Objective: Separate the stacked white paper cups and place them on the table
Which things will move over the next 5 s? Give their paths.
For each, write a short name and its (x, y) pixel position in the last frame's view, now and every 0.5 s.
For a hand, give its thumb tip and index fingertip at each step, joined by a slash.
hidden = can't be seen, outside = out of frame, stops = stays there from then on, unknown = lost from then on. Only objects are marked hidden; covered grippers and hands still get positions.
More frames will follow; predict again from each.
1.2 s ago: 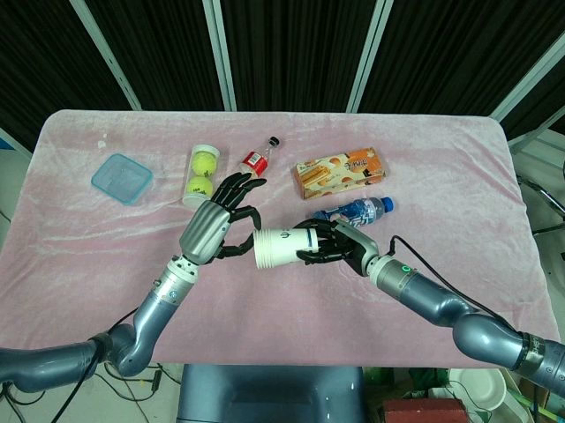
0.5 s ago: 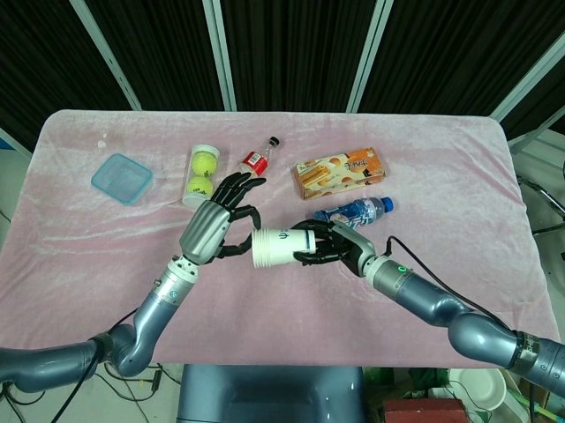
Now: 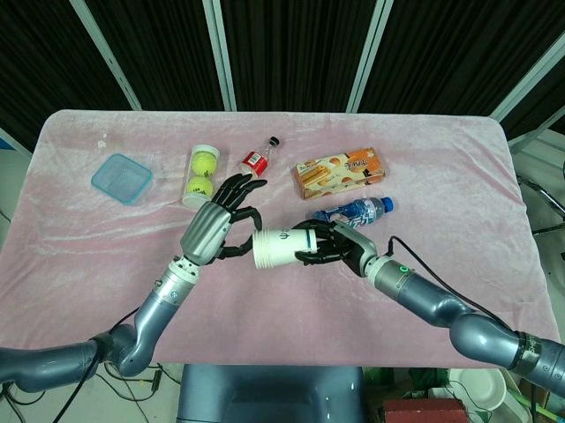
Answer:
white paper cup: (278, 248) (271, 246) (246, 238) (203, 228) (165, 241) (145, 251) (147, 256) stops
stack of white paper cups: (287, 247) (298, 240) (312, 236) (334, 242) (352, 246) (355, 259) (356, 264) (360, 267) (364, 269) stops
left robot hand: (254, 236)/(260, 230) (247, 237)/(250, 231) (229, 228)/(232, 223) (198, 223)/(200, 218) (162, 232)/(164, 228) (141, 239)/(143, 234) (143, 242)/(144, 238) (145, 245)/(145, 235) (146, 247)/(145, 224) (134, 250)/(133, 208) (99, 269)/(96, 219)
right robot hand: (295, 254)/(292, 229) (306, 246)/(305, 221) (319, 242)/(319, 216) (339, 250)/(338, 223) (356, 257)/(354, 228) (358, 271)/(354, 242) (359, 276)/(354, 247) (363, 278)/(358, 250) (369, 283)/(359, 246) (398, 280)/(388, 226) (458, 277)/(459, 218)

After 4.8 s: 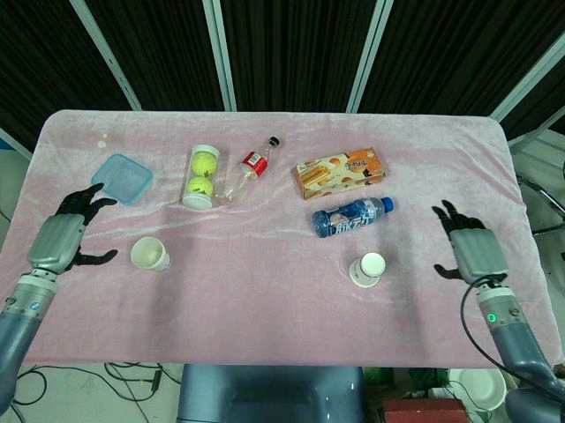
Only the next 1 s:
left robot hand: (117, 251)/(117, 202) (70, 295)/(64, 244) (69, 302)/(63, 251)
right robot hand: (434, 266)/(433, 207) (493, 294)/(499, 235) (501, 301)/(510, 242)

